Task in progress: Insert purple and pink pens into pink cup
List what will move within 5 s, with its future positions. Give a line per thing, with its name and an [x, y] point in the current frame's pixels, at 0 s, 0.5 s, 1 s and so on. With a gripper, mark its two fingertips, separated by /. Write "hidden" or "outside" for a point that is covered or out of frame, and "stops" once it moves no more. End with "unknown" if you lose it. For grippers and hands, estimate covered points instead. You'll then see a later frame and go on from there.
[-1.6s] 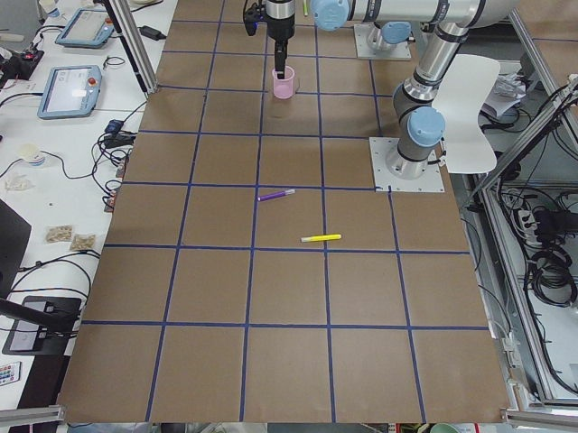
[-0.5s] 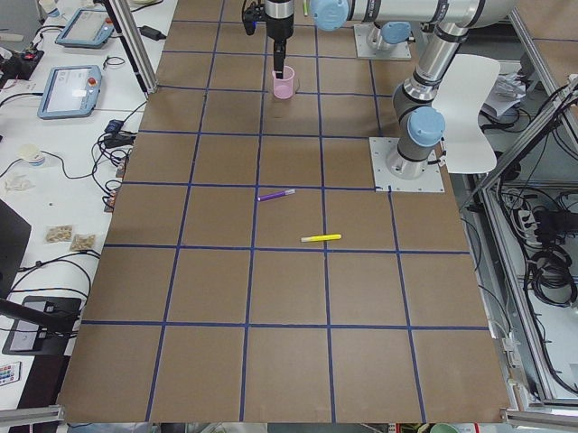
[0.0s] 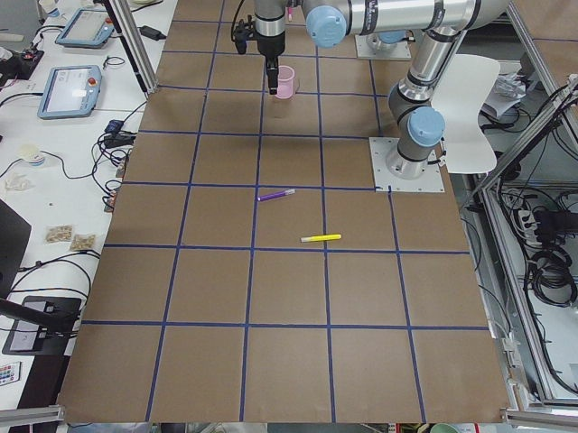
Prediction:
robot's left gripper: [274, 94]/[273, 74] [265, 126]/[260, 105] [261, 164]/[254, 143] [271, 193]/[262, 174] [270, 204]/[261, 185] [265, 209]/[258, 192] [266, 208]/[259, 194] [266, 207]/[260, 194] [266, 205]/[260, 194] [265, 203]/[263, 197] [260, 199]/[258, 195]
robot's right gripper: outside outside outside outside outside [292, 7]/[278, 8] [292, 8]/[280, 8] [289, 9]/[285, 9] [289, 9]/[286, 9] [286, 2]/[284, 2] outside

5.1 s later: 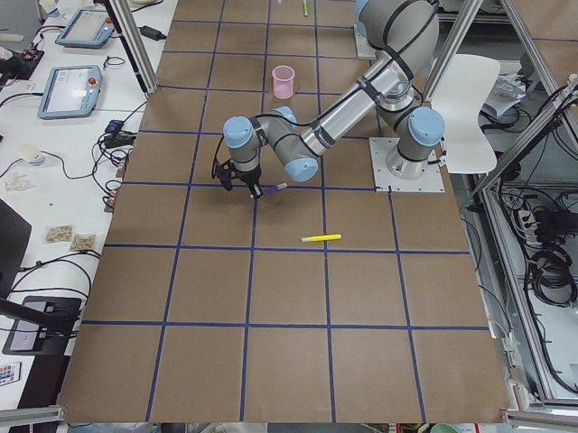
purple pen: [269, 190] [260, 178] [251, 166] [247, 159] [243, 152] [240, 139] [242, 114] [255, 94] [267, 74] [275, 67] [278, 72]
pink pen: hidden hidden [278, 20] [280, 36] [281, 51] [282, 60] hidden hidden hidden [282, 78] [282, 78]
robot's left gripper: [257, 198]/[256, 194] [242, 183]/[240, 179] [237, 171]/[236, 167] [234, 165]/[233, 162] [229, 161]/[228, 157] [226, 144]/[225, 141] [228, 112]/[227, 109] [238, 78]/[237, 75] [257, 66]/[255, 63] [266, 67]/[264, 64] [267, 70]/[265, 67]
robot's right gripper: outside outside [280, 8]/[276, 8] [286, 33]/[282, 32] [286, 45]/[282, 45] [287, 48]/[277, 45] [286, 31]/[268, 25] outside outside outside outside

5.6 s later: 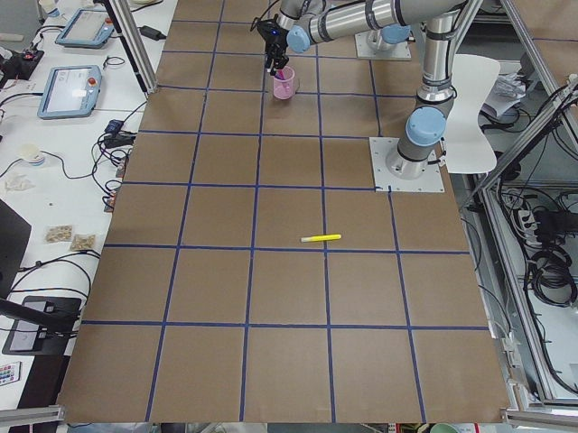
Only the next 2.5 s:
robot's left gripper: [272, 76]/[268, 70] [274, 75]/[266, 63] [264, 72]/[258, 58] [258, 76]/[257, 61] [266, 81]/[263, 62] [272, 84]/[270, 65]

